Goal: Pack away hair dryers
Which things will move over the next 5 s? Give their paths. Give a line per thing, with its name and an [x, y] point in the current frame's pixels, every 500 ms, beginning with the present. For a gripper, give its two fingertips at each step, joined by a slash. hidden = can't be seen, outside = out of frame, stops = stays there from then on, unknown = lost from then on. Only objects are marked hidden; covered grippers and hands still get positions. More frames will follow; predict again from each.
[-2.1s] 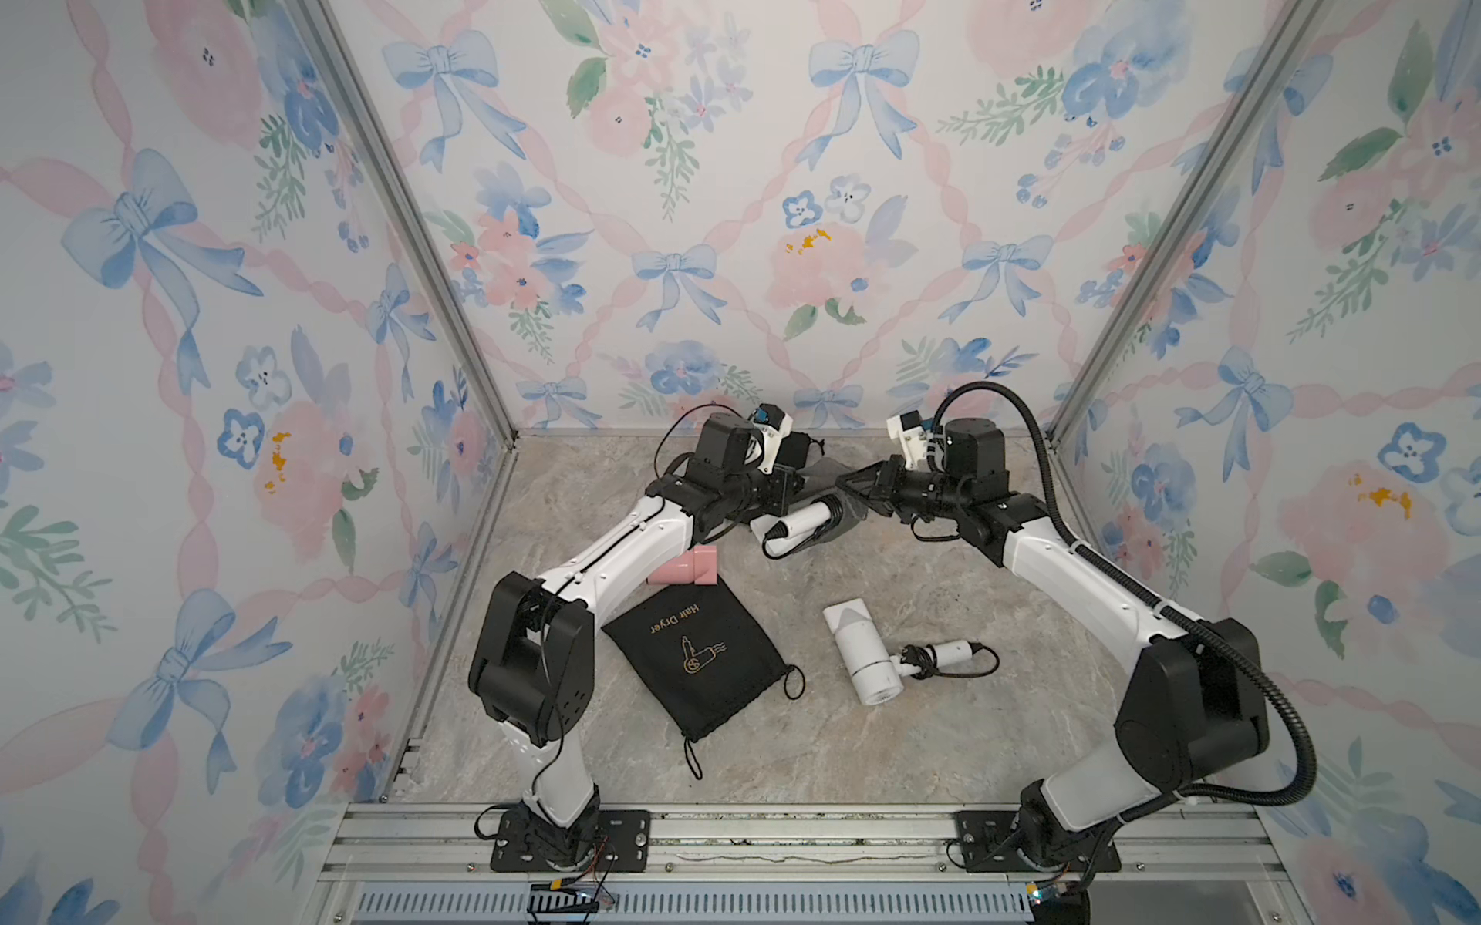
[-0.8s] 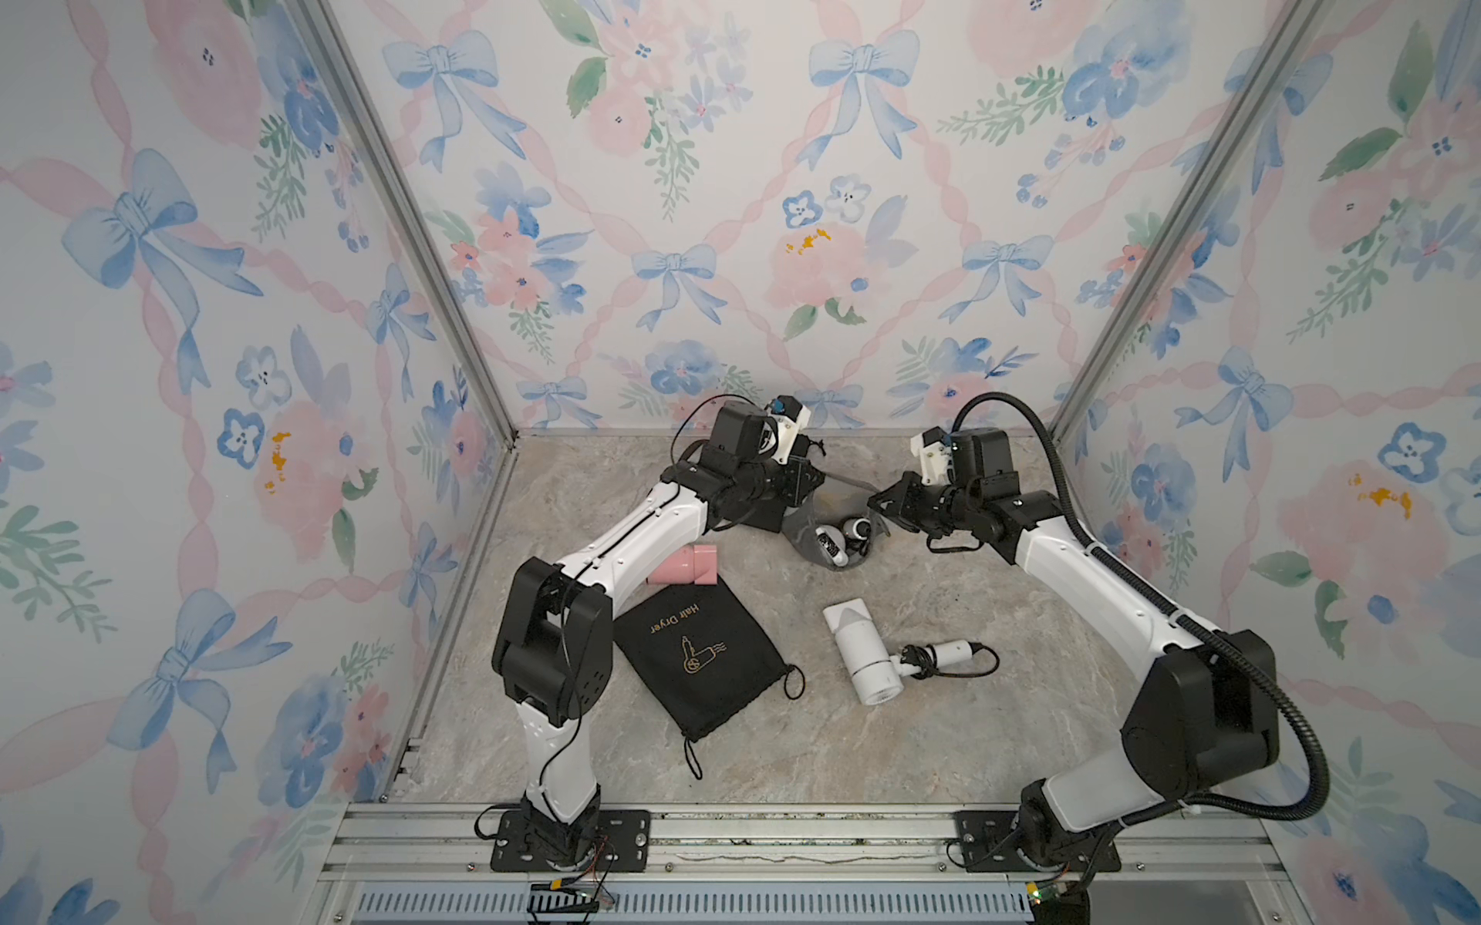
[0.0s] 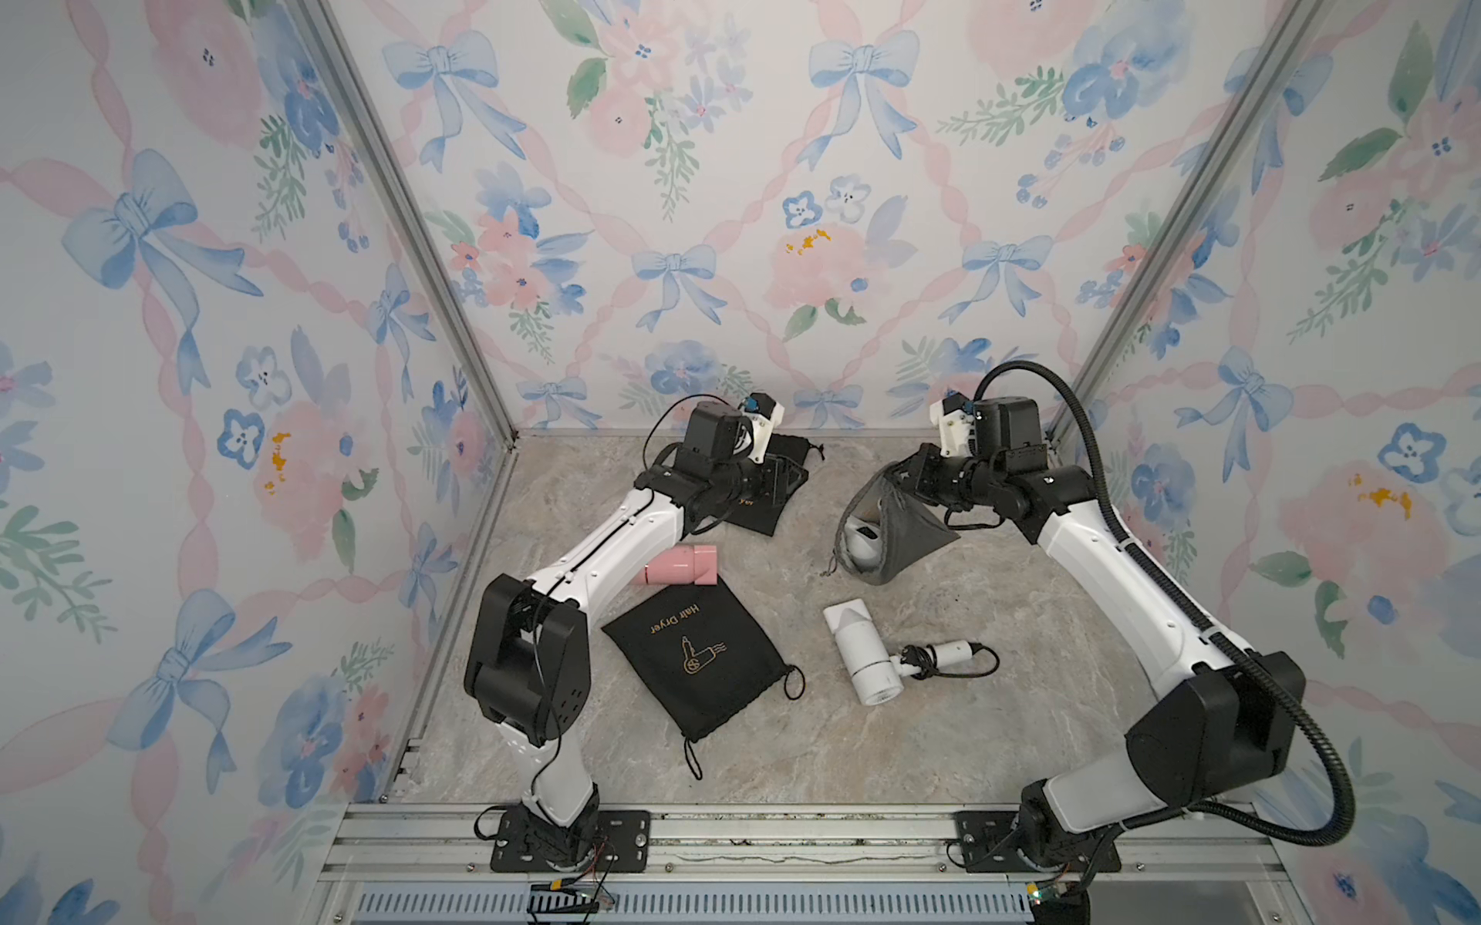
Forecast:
robot's left gripper: [786, 471]/[807, 475] [771, 490]/[797, 495] [781, 495]/[809, 502] [793, 536]/[824, 550] [825, 539]/[856, 564] [847, 540]/[875, 563] [868, 543]/[869, 544] stops
robot's right gripper: [889, 472]/[889, 472] [903, 488]/[904, 489] [908, 510]/[908, 510] [919, 509]/[948, 518] [939, 517]/[972, 528] [953, 521]/[985, 532] [958, 524]/[990, 533] [949, 537]/[979, 550] [957, 516]/[965, 550] [950, 511]/[946, 544] [938, 510]/[934, 534]

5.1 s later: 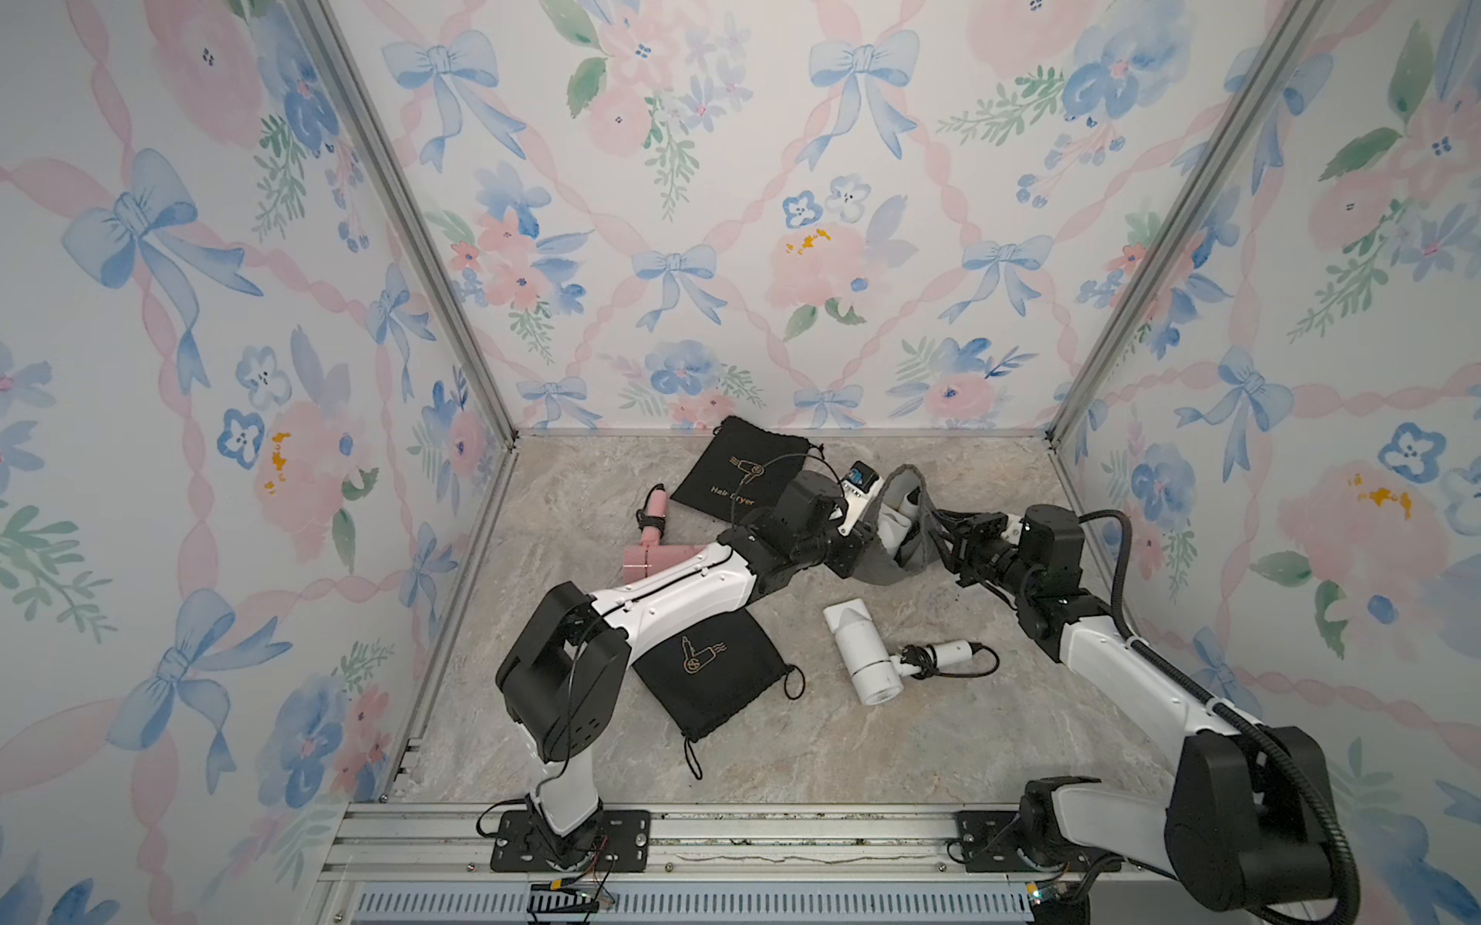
grey drawstring bag: [893, 527] [893, 527] [896, 530] [899, 533] [899, 533] [896, 530] [893, 527] [896, 513] [907, 484] [914, 469] [919, 465]
robot's left gripper: [867, 530]/[868, 531] [868, 528]/[869, 529] [837, 501]/[839, 502] [811, 492]/[812, 493] [776, 478]/[777, 479] [748, 467]/[749, 468] [738, 468]/[739, 469] [769, 405]/[771, 405] [799, 380]/[800, 380] [808, 375]/[810, 375] [808, 422]/[809, 422]
robot's right gripper: [934, 512]/[931, 530] [936, 516]/[936, 517] [980, 496]/[980, 497] [1014, 498]/[1015, 498] [1051, 503]/[1052, 504] [1063, 499]/[1064, 499] [1065, 493]/[1066, 494] [1084, 427]/[1085, 428] [1073, 366]/[1074, 367] [1078, 324]/[1079, 325] [1059, 389]/[1059, 389]

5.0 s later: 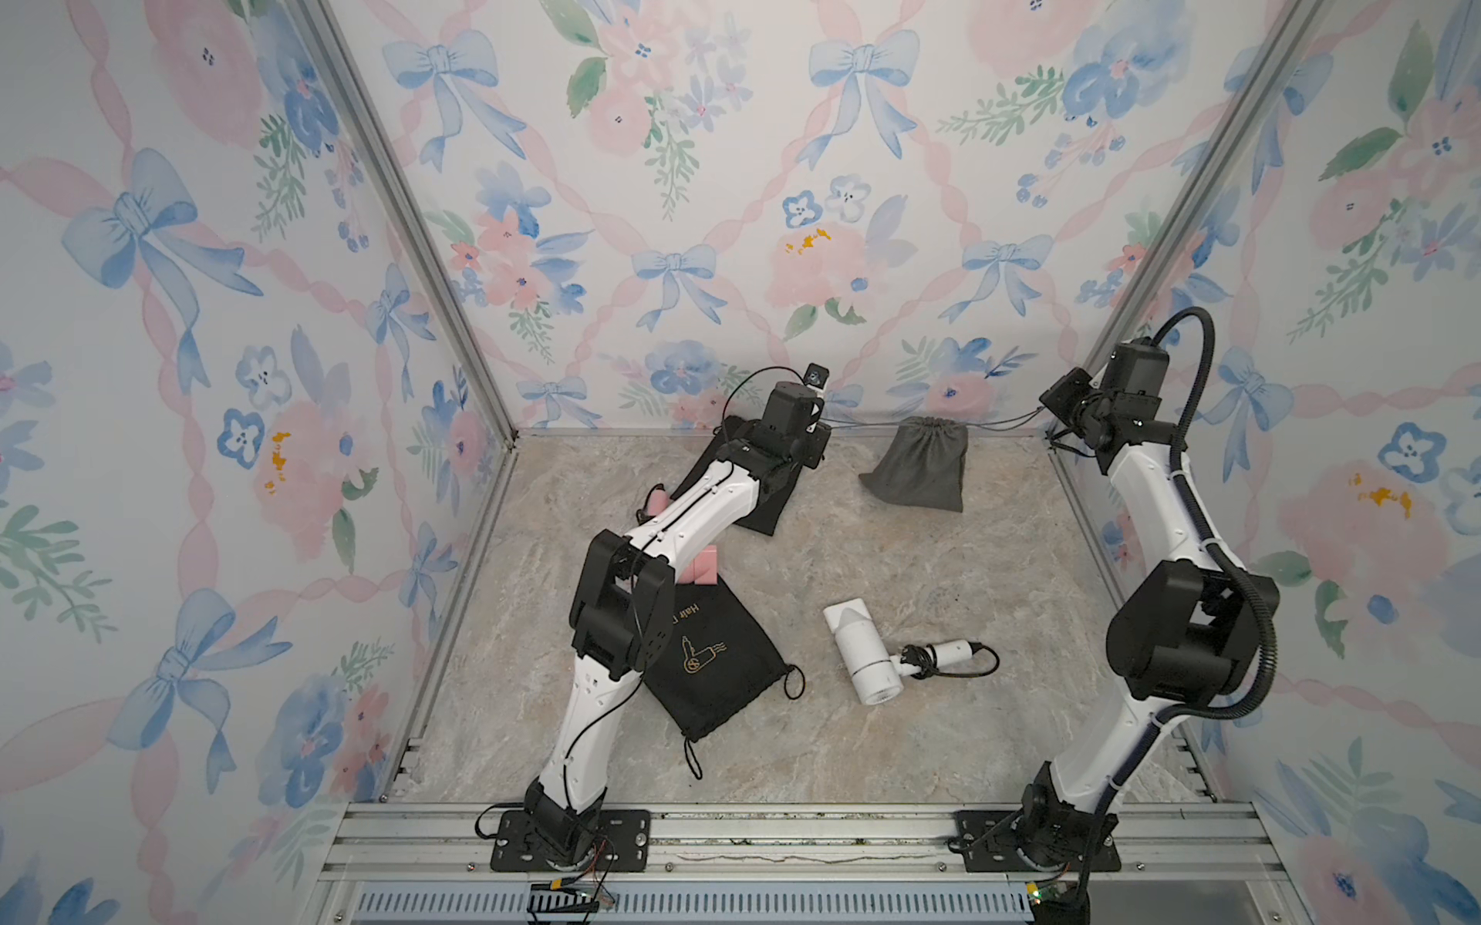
grey drawstring bag: [919, 465] [920, 463] [925, 459] [922, 458] [906, 456] [893, 458] stops
robot's left gripper: [808, 422]/[809, 422] [811, 433]/[812, 433] [841, 428]/[842, 429] [845, 434]/[846, 435] [853, 445]/[854, 446] [840, 451]/[864, 460] [764, 455]/[816, 474] [715, 562]/[770, 570] [712, 601]/[765, 604] [699, 590]/[751, 588] [688, 583]/[740, 579]
robot's right gripper: [1059, 389]/[1059, 389] [1008, 417]/[1015, 424] [993, 418]/[1005, 427] [989, 427]/[999, 435] [978, 434]/[988, 442] [967, 443]/[982, 455] [927, 472]/[967, 482] [899, 598]/[944, 599] [875, 684]/[923, 681] [824, 704]/[870, 702] [765, 606]/[806, 600]

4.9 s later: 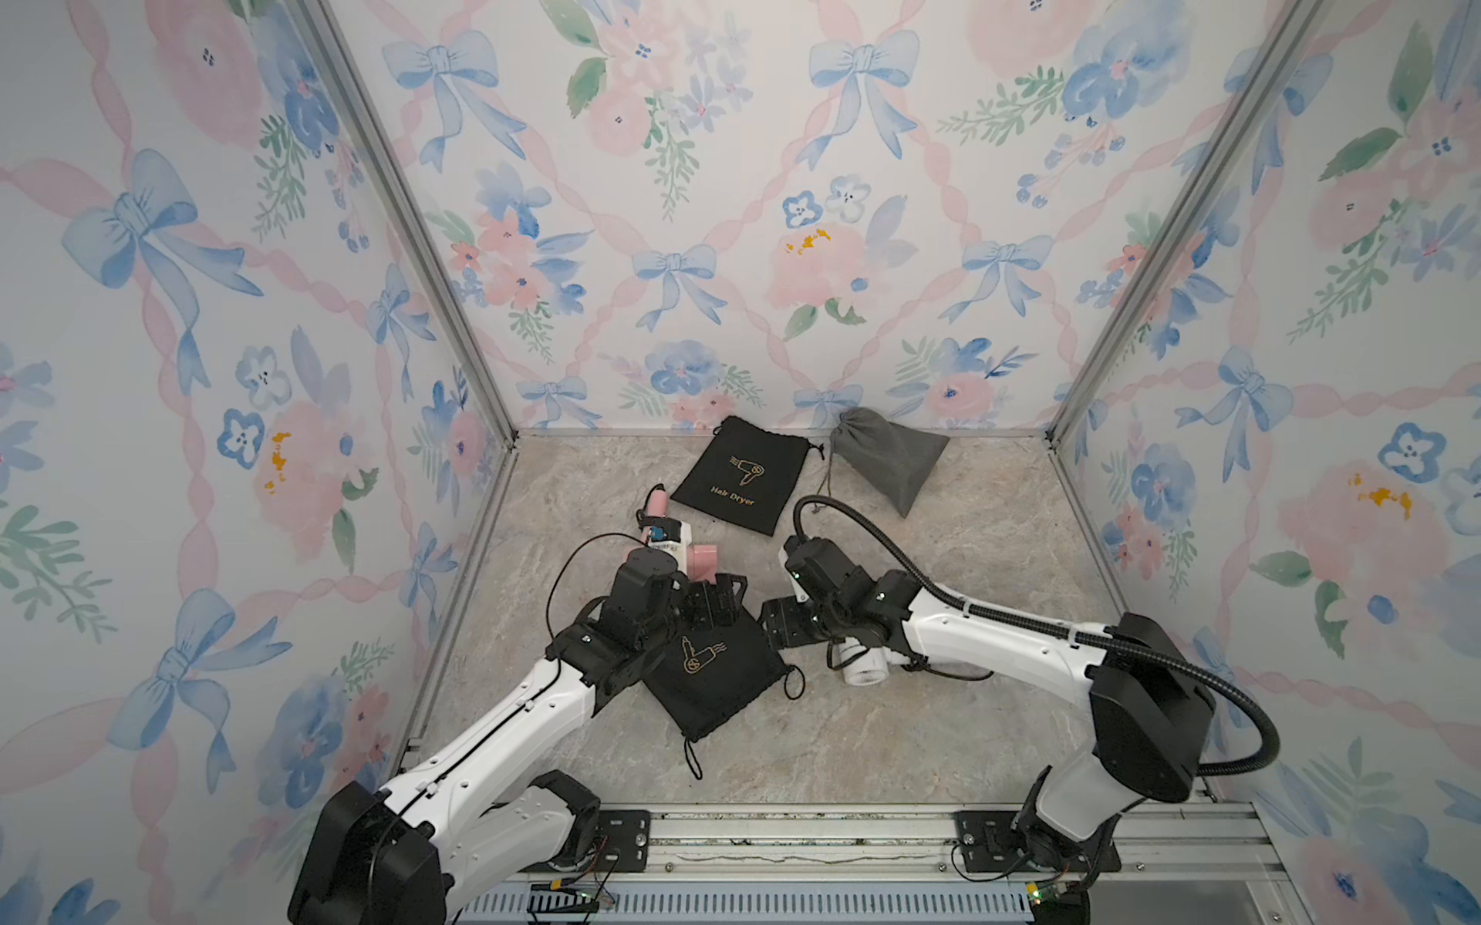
white hair dryer with flat nozzle: [886, 643] [886, 643] [886, 643] [886, 643] [871, 639] [855, 635] [840, 631] [829, 618] stops
robot's left gripper: [692, 585]/[744, 582] [683, 580]/[734, 575] [693, 570]/[744, 566] [699, 560]/[750, 558] [704, 549]/[754, 547] [698, 545]/[749, 541] [697, 544]/[747, 541] [713, 563]/[764, 560] [770, 633]/[823, 633] [807, 644]/[855, 640] [802, 645]/[840, 642]
robot's right gripper: [760, 626]/[802, 618] [845, 597]/[890, 588] [894, 663]/[938, 642] [896, 670]/[930, 638] [872, 672]/[897, 642] [838, 643]/[862, 624] [815, 626]/[843, 618] [806, 592]/[837, 596] [908, 535]/[944, 547] [940, 550]/[980, 561] [944, 560]/[985, 570]

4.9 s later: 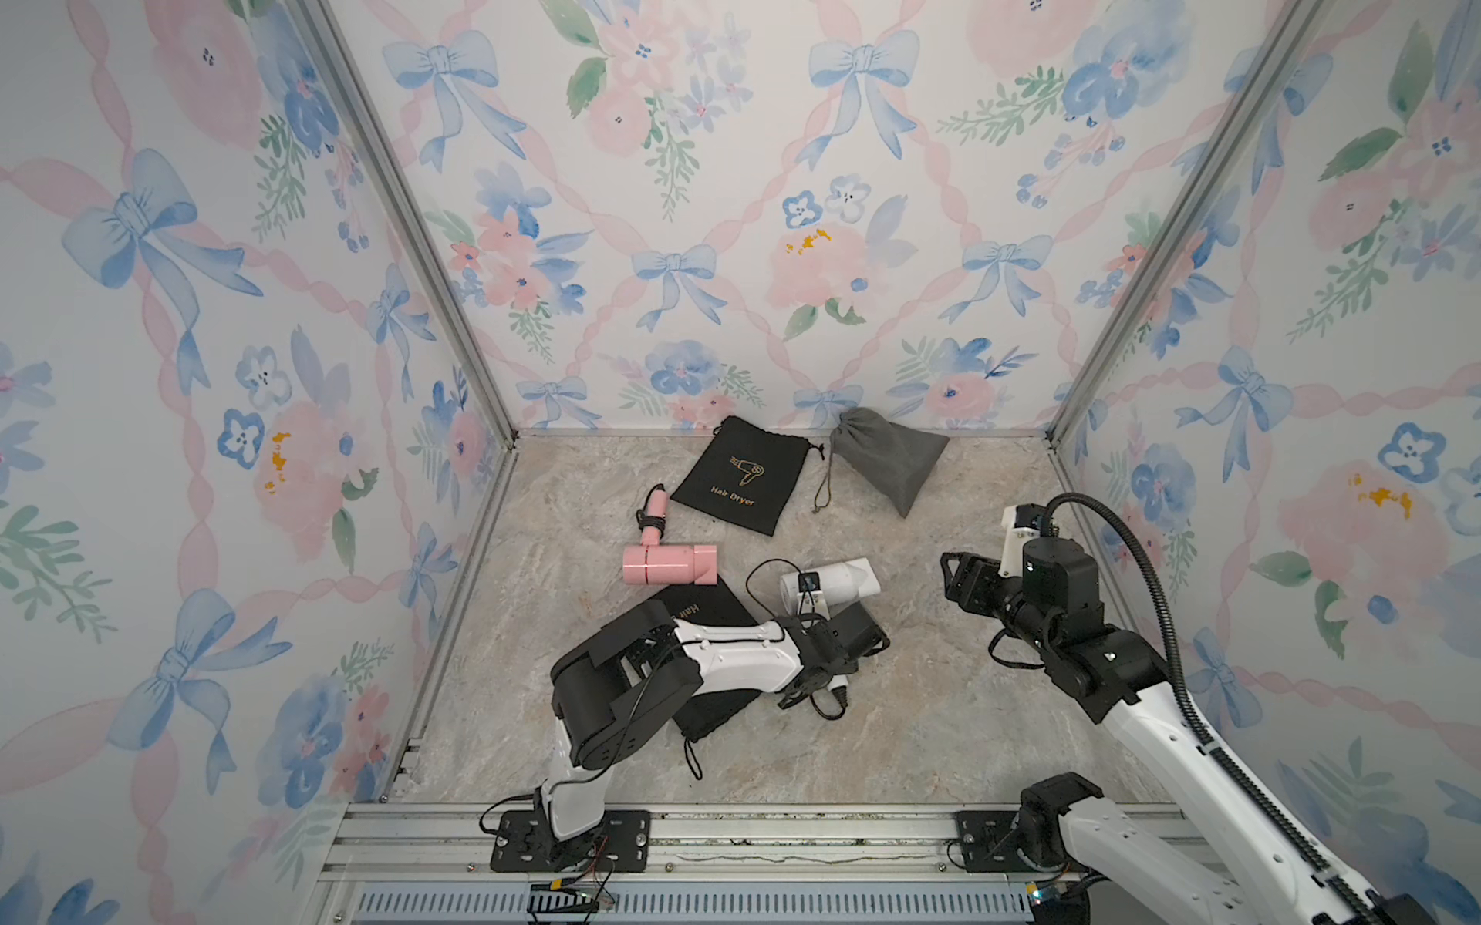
white hair dryer with flat nozzle: [828, 615] [830, 613] [852, 571] [889, 532] [919, 515] [938, 509] [947, 510] [947, 516] [940, 516] [927, 494] [908, 456]
robot's left gripper: [802, 646]/[841, 643] [808, 637]/[831, 636] [818, 571]/[842, 582] [837, 525]/[856, 546] [860, 511]/[878, 535] [877, 498]/[895, 523] [885, 498]/[902, 523] [884, 505]/[900, 530] [880, 500]/[895, 526] [871, 477]/[889, 500] [866, 427]/[892, 443]
robot's right gripper: [944, 557]/[984, 567] [953, 565]/[994, 576] [962, 548]/[1004, 557] [954, 485]/[988, 487] [942, 466]/[963, 455] [937, 475]/[955, 460] [915, 470]/[930, 457] [909, 485]/[926, 472] [908, 490]/[923, 476] [902, 462]/[918, 455] [897, 405]/[918, 402]

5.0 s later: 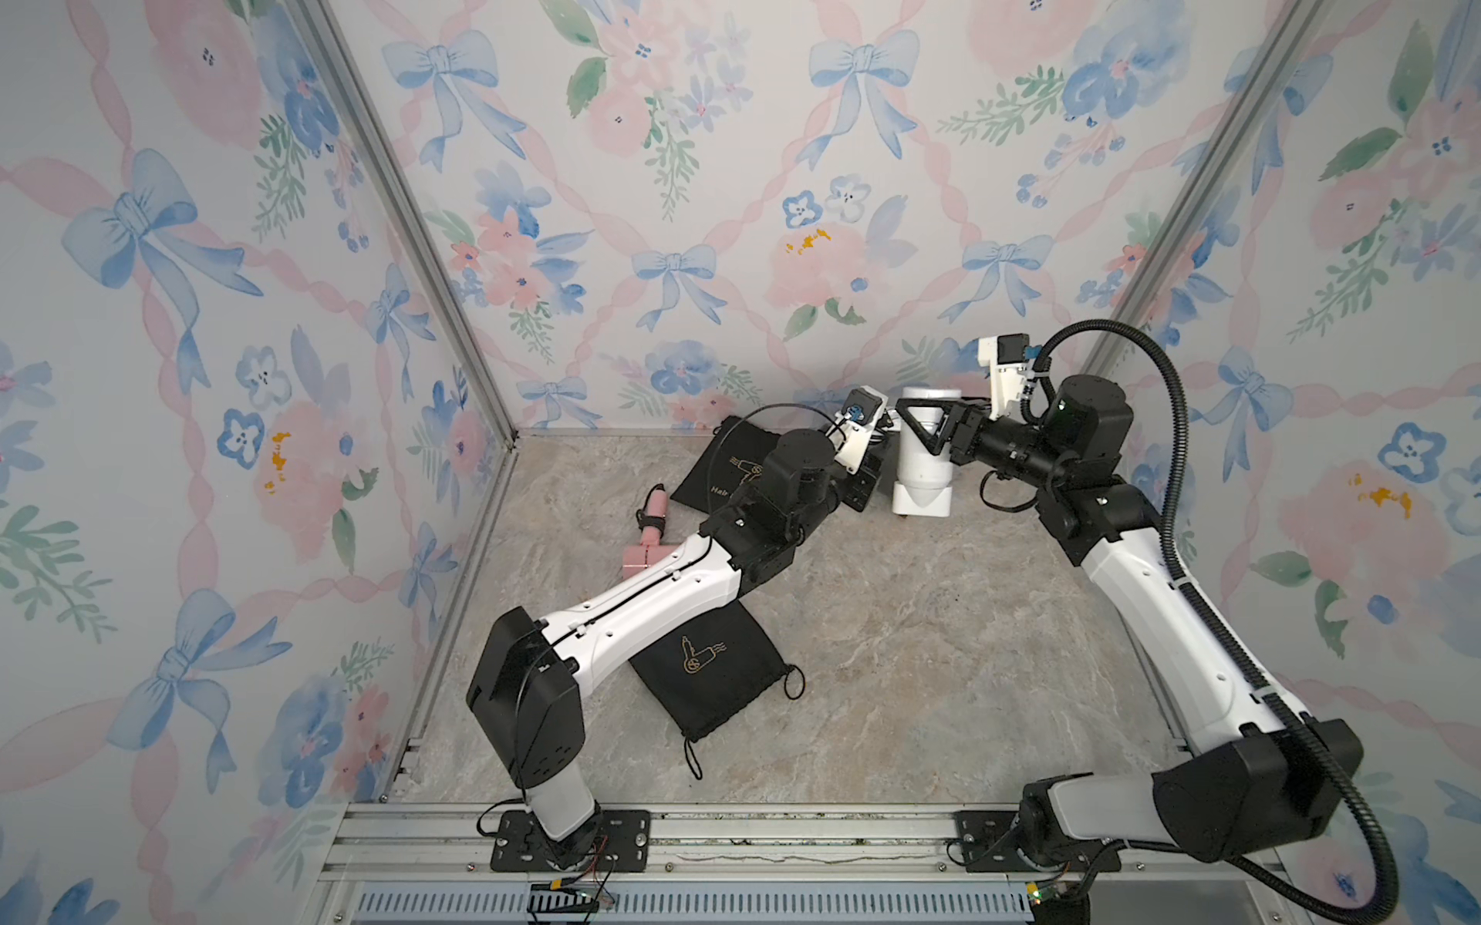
white hair dryer with flat nozzle: [907, 453] [898, 449] [908, 447] [913, 465] [906, 485] [900, 487] [896, 481] [894, 474] stops
robot's left gripper: [866, 427]/[891, 442] [863, 420]/[891, 432] [851, 410]/[902, 433] [834, 449]/[883, 485] [780, 412]/[827, 429] [812, 449]/[857, 466] stops
robot's right gripper: [896, 404]/[917, 402] [894, 398]/[915, 397] [905, 395]/[927, 391] [920, 408]/[943, 403] [901, 443]/[924, 433] [891, 443]/[917, 433] [890, 434]/[917, 427] [890, 425]/[919, 420] stops

